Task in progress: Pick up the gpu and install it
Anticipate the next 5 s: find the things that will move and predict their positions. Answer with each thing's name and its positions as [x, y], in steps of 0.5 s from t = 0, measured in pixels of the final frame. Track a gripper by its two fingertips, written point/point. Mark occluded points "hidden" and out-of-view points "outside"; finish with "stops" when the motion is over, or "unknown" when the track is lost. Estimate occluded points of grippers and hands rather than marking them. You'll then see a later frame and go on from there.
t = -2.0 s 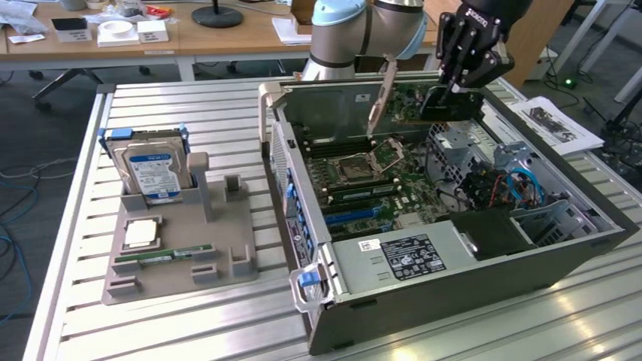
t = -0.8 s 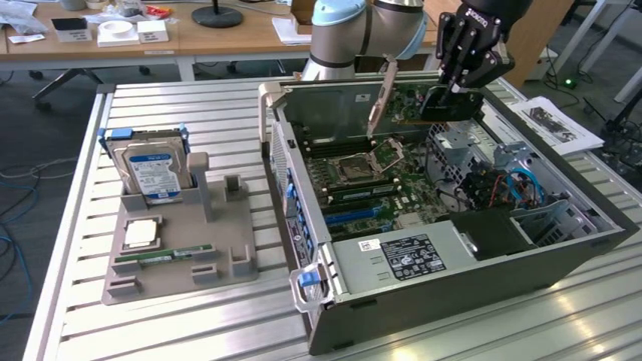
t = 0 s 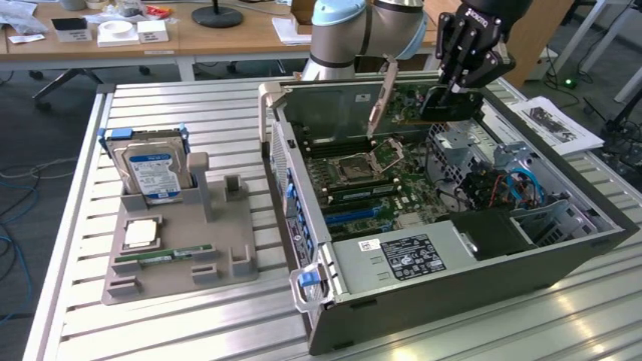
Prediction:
graphics card with metal bracket: [426, 102] [426, 104] [426, 106] [425, 107] [425, 108] [424, 109] [423, 110] [423, 112] stops

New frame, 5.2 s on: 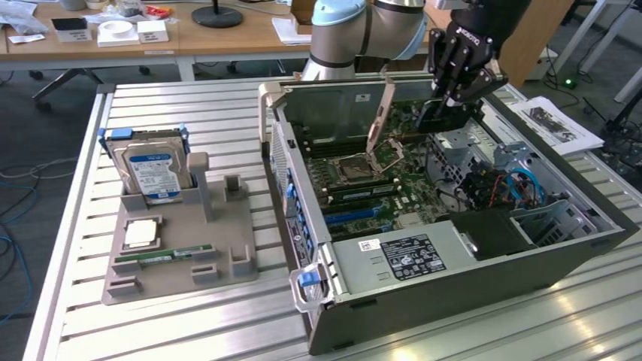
graphics card with metal bracket: [420, 116] [419, 120] [417, 123] [416, 127] [414, 131] [414, 132] [413, 133] [412, 136] stops
gripper: [434, 107]/[440, 115] [433, 111]/[439, 118] [431, 114]/[437, 122] [429, 119]/[435, 126] [427, 122]/[433, 129] [426, 123]/[432, 131] [426, 125]/[432, 132] [425, 128]/[430, 135] stops

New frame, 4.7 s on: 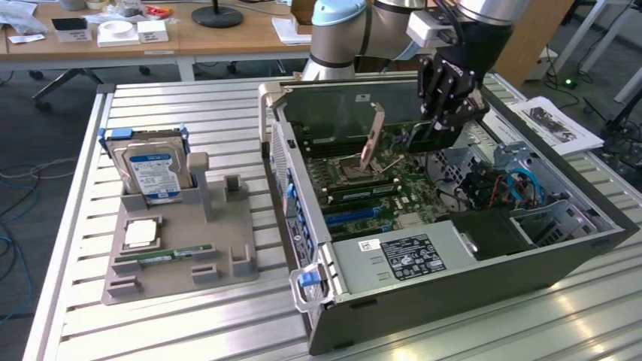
graphics card with metal bracket: [411, 137] [411, 138] [410, 139] [408, 143] [406, 146] [406, 146] [406, 147] [406, 148] [402, 151] [399, 154] [396, 158]
gripper: [424, 129]/[430, 137] [424, 131]/[429, 138] [423, 131]/[429, 139] [422, 135]/[427, 142] [420, 138]/[426, 146] [420, 139]/[425, 146] [420, 139]/[425, 146] [419, 140]/[424, 147] [415, 143]/[420, 150] [412, 146]/[417, 154] [409, 150]/[414, 158]

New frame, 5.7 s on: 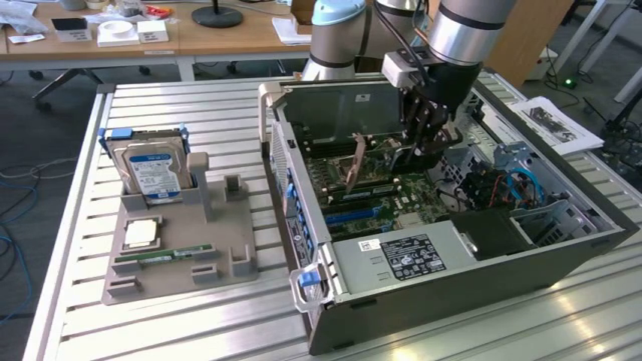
graphics card with metal bracket: [393, 162] [393, 163] [392, 164] [392, 165] [391, 166] [390, 167] [388, 169] [387, 170] [386, 172] [384, 174] [382, 177]
gripper: [407, 154]/[412, 161] [407, 154]/[412, 161] [407, 154]/[412, 161] [406, 155]/[411, 162] [405, 158]/[409, 165] [403, 161]/[408, 168] [402, 162]/[407, 169] [401, 163]/[406, 170] [400, 164]/[405, 172] [398, 167]/[403, 174] [396, 169]/[401, 176]

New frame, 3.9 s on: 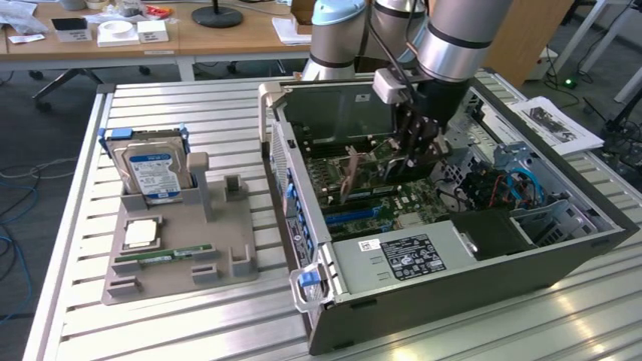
graphics card with metal bracket: [386, 171] [384, 174] [382, 176] [381, 178] [379, 179] stops
gripper: [400, 164]/[405, 171] [399, 166]/[403, 174] [397, 168]/[401, 176] [393, 170]/[398, 178] [391, 171]/[395, 178] stops

